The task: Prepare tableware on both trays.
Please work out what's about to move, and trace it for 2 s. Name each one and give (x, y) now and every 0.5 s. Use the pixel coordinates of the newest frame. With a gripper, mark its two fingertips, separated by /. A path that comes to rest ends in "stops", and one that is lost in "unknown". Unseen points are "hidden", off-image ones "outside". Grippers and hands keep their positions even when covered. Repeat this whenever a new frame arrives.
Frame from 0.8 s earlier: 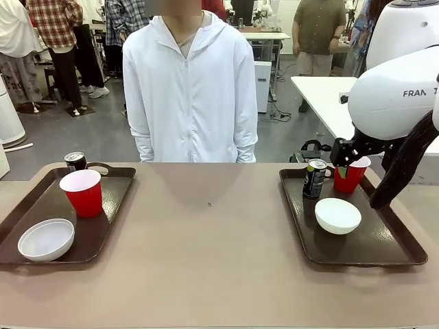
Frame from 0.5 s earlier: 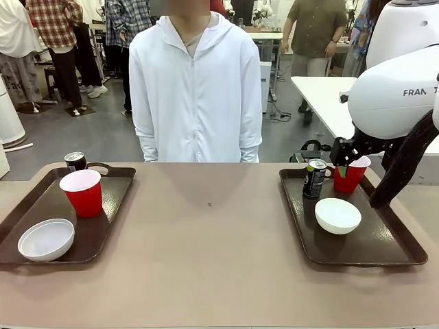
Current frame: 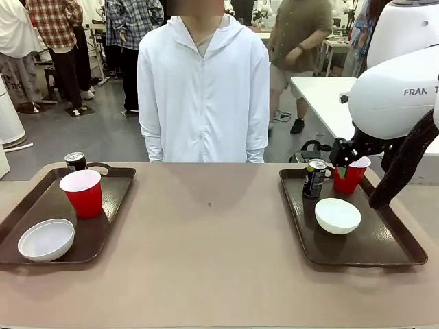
robot's right gripper: (383, 170)/(343, 175) (396, 185)/(365, 171) outside outside/(437, 157) outside

